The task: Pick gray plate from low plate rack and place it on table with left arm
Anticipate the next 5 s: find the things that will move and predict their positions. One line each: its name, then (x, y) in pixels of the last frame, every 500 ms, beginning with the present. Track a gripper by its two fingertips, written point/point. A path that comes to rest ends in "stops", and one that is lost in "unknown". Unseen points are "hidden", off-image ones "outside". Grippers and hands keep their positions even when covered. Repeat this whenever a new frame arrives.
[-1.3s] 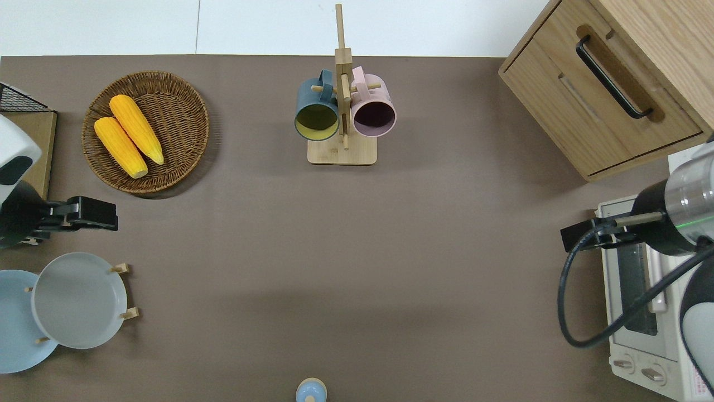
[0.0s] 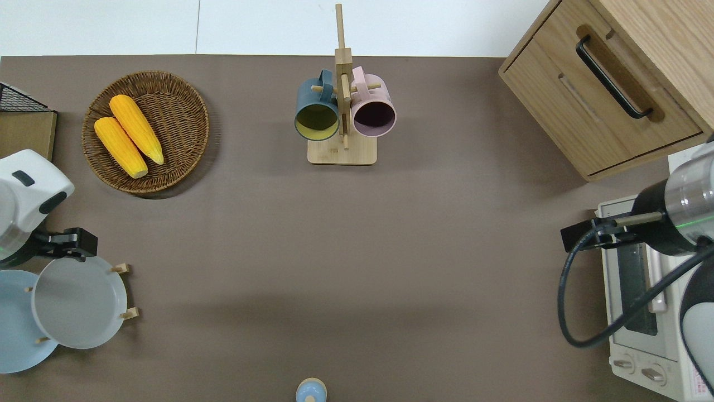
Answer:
gray plate: (79, 300) (79, 300) (79, 300) (79, 300) (86, 298) (113, 289) (139, 280) (169, 283) (199, 287) (214, 289) (212, 289)
left gripper: (96, 240)/(95, 252) (78, 261)/(77, 274) (65, 275)/(64, 290) (68, 274)/(66, 288) (76, 272)/(71, 284) (93, 267)/(88, 280) (109, 262)/(105, 276) (139, 269)/(135, 281) (171, 277)/(168, 288) (186, 281)/(184, 291) (180, 275)/(181, 286)

